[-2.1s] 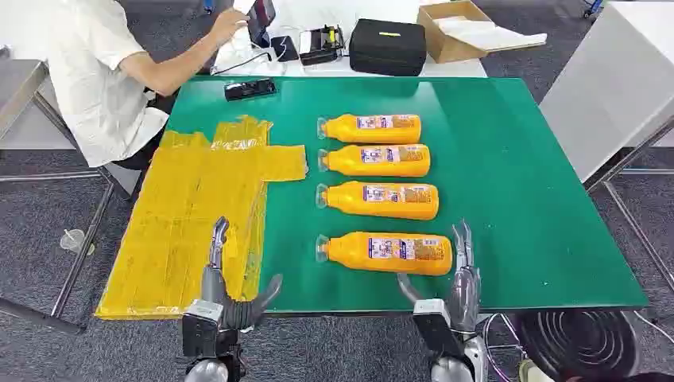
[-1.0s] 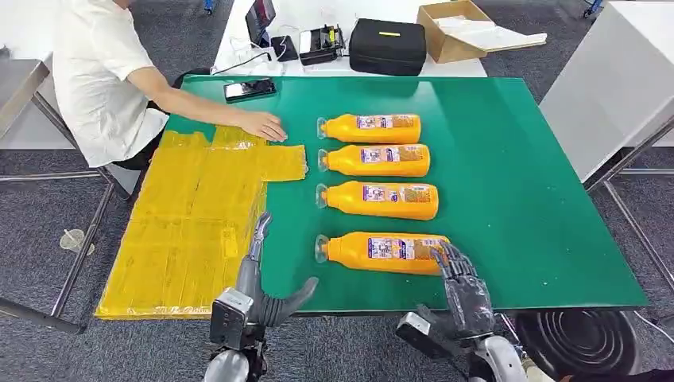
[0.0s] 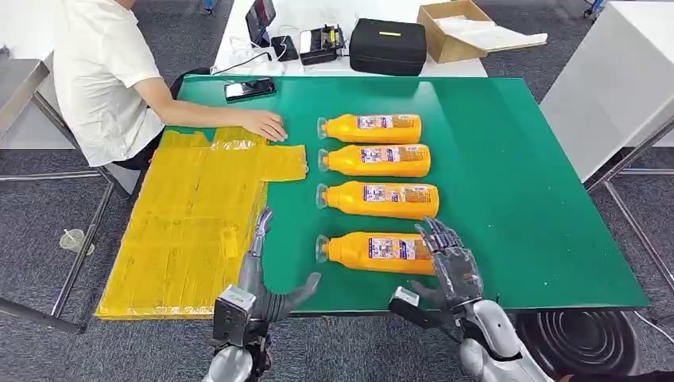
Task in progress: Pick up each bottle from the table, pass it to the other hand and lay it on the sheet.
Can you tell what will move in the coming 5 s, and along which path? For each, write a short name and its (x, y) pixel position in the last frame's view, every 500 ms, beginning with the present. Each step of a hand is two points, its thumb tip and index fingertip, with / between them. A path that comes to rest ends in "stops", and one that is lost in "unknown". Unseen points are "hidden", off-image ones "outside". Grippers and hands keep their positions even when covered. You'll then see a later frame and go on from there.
orange bottle: (386, 252) (386, 252) (384, 246) (382, 242) (379, 238) (376, 241) (374, 241) (375, 233) (352, 238) (330, 243) (300, 253)
left robot hand: (318, 274)/(269, 209) (315, 270)/(264, 205) (318, 268)/(266, 202) (319, 268)/(268, 201) (320, 268)/(270, 200) (319, 266)/(268, 199) (311, 264)/(259, 200) (299, 263)/(249, 206) (302, 270)/(261, 219) (305, 277)/(272, 231) (310, 275)/(278, 228)
right robot hand: (412, 284)/(418, 225) (409, 281)/(417, 224) (405, 269)/(417, 214) (405, 266)/(413, 215) (405, 263)/(409, 219) (404, 267)/(406, 224) (402, 272)/(408, 230) (397, 274)/(414, 231) (376, 280)/(393, 234) (355, 285)/(372, 237) (328, 294)/(340, 242)

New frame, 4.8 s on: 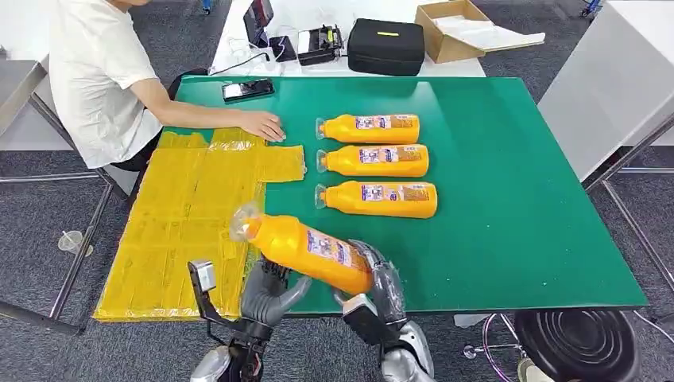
orange bottle: (309, 251) (287, 256) (280, 252) (277, 250) (263, 245) (226, 233) (211, 227) (221, 235) (232, 247) (235, 247) (238, 247)
left robot hand: (309, 278)/(276, 234) (312, 270)/(280, 219) (306, 264)/(288, 218) (298, 261)/(289, 222) (286, 257)/(269, 220) (257, 245)/(210, 214) (234, 248)/(206, 198) (240, 259)/(235, 208) (251, 270)/(253, 224) (256, 270)/(258, 221) (261, 269)/(264, 218)
right robot hand: (336, 293)/(349, 242) (316, 295)/(328, 243) (300, 306)/(320, 239) (293, 314)/(318, 237) (309, 309)/(338, 239) (383, 293)/(425, 244) (401, 293)/(447, 247) (394, 284)/(439, 237) (388, 281)/(432, 234) stops
human hand on the right: outside outside outside outside outside outside outside (653, 194)/(635, 208) (639, 208)/(623, 223) outside outside

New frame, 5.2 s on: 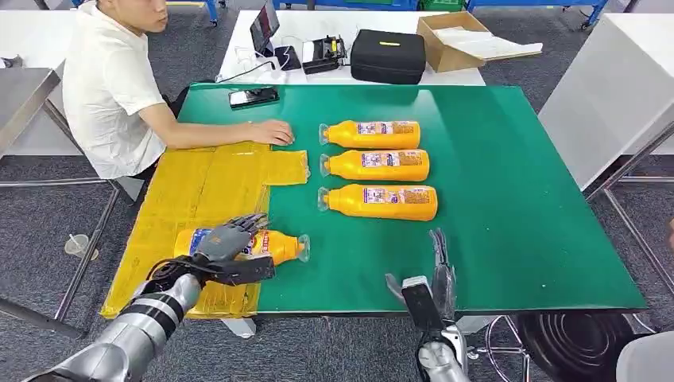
orange bottle: (239, 247) (240, 247) (241, 247) (241, 247) (241, 247) (230, 211) (218, 145) (216, 131) stops
orange bottle: (379, 199) (379, 199) (379, 199) (390, 214) (404, 231) (404, 227) (402, 220) (396, 221) (384, 229) (370, 232) (344, 235)
left robot hand: (263, 269)/(266, 216) (286, 274)/(286, 214) (308, 280)/(305, 212) (323, 281)/(311, 210) (335, 282)/(314, 209) (331, 279)/(317, 212) (333, 282)/(319, 215) (331, 277)/(311, 214) (319, 261)/(286, 210) (315, 256)/(278, 207) (322, 259)/(285, 204)
right robot hand: (389, 275)/(433, 231) (386, 277)/(423, 228) (383, 278)/(414, 225) (390, 269)/(417, 216) (400, 256)/(424, 205) (400, 249)/(424, 202) (402, 239)/(422, 201) (401, 242)/(414, 206) (391, 259)/(403, 216) (377, 266)/(389, 221) (352, 271)/(364, 226)
human hand on the left: (288, 128)/(294, 140) (305, 152)/(307, 172) (322, 176)/(320, 203) (329, 186)/(324, 210) (333, 192)/(326, 211) (255, 192)/(240, 222) (239, 132)/(227, 150) (251, 118)/(246, 128) (283, 113)/(285, 119) (296, 112)/(299, 116) (295, 112)/(299, 116)

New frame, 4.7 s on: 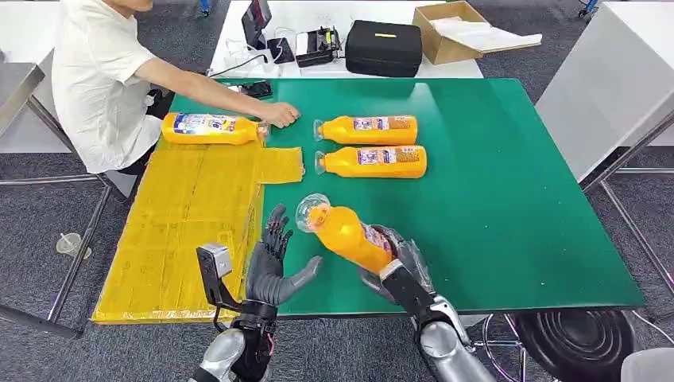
orange bottle: (352, 236) (338, 234) (338, 234) (321, 233) (305, 232) (299, 231) (293, 229) (282, 228) (277, 225) (270, 223) (244, 227)
left robot hand: (320, 259)/(283, 206) (323, 259)/(286, 204) (324, 260)/(288, 204) (319, 249)/(286, 196) (315, 240)/(285, 190) (315, 240)/(286, 188) (316, 239)/(288, 186) (310, 238)/(289, 198) (309, 234)/(287, 197) (297, 228)/(272, 192) (263, 251)/(246, 196)
right robot hand: (361, 271)/(372, 226) (347, 271)/(358, 226) (345, 271)/(358, 227) (334, 267)/(342, 220) (324, 264)/(327, 215) (318, 265)/(321, 216) (311, 266)/(314, 216) (305, 265)/(307, 214) (304, 272)/(310, 204) (337, 264)/(356, 201) (430, 242)/(488, 197)

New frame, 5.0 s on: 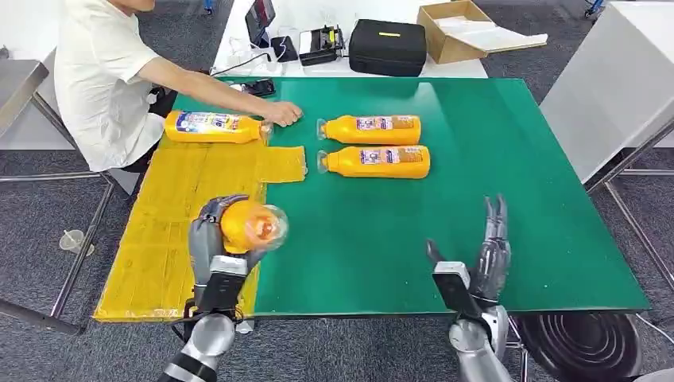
orange bottle: (244, 227) (231, 231) (224, 232) (226, 226) (227, 227) (229, 230) (231, 232) (231, 232) (231, 232) (221, 206) (211, 162)
orange bottle: (375, 161) (375, 161) (375, 161) (375, 161) (375, 161) (377, 174) (382, 199) (396, 227) (397, 221) (387, 217) (377, 215)
left robot hand: (263, 251)/(246, 196) (260, 260)/(251, 210) (257, 260)/(259, 214) (265, 253)/(264, 207) (265, 255)/(264, 208) (286, 264)/(282, 209) (316, 276)/(310, 208) (336, 284)/(334, 211) (350, 301)/(358, 228) (352, 301)/(361, 229) (356, 302)/(366, 229)
right robot hand: (430, 242)/(488, 197) (441, 248)/(486, 207) (442, 252)/(477, 211) (439, 248)/(472, 209) (421, 243)/(466, 207) (408, 249)/(453, 209) (400, 258)/(439, 210) (405, 248)/(436, 198) (406, 237)/(433, 193) (399, 233)/(419, 189) (395, 232)/(405, 193)
human hand on the left: (298, 111)/(301, 116) (298, 111)/(301, 116) (298, 113)/(301, 118) (299, 113)/(302, 118) (315, 138)/(314, 149) (323, 163)/(321, 179) (328, 188)/(324, 211) (333, 207)/(322, 238) (296, 206)/(284, 226) (262, 191)/(246, 216) (244, 151)/(228, 177)

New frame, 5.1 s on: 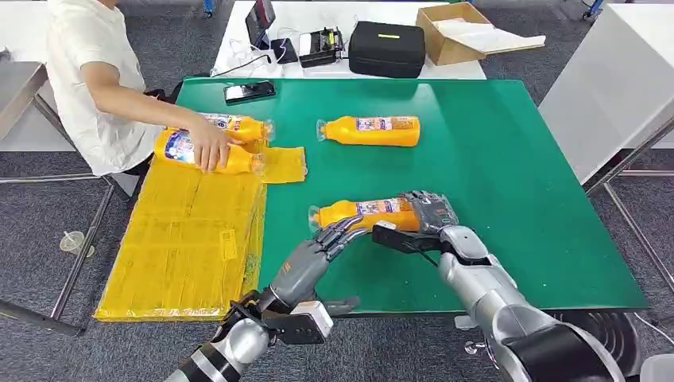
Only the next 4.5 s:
orange bottle: (375, 215) (375, 216) (397, 211) (386, 218) (341, 230) (306, 235) (299, 235) (302, 235) (286, 230) (235, 238)
left robot hand: (357, 302)/(368, 229) (358, 299)/(365, 226) (303, 251)/(251, 190) (306, 253)/(253, 192) (323, 261)/(287, 200) (322, 252)/(289, 194) (319, 246)/(288, 189) (321, 248)/(300, 200) (315, 243)/(284, 202) (266, 262)/(259, 215)
right robot hand: (395, 232)/(402, 194) (397, 232)/(402, 195) (414, 246)/(427, 209) (399, 259)/(416, 220) (356, 269)/(370, 225) (324, 275)/(336, 227) (318, 276)/(330, 228) (315, 281)/(330, 220) (332, 283)/(350, 221) (396, 283)/(433, 234)
human hand on the left: (241, 142)/(225, 168) (270, 89)/(275, 98) (288, 101)/(292, 108) (295, 107)/(299, 112) stops

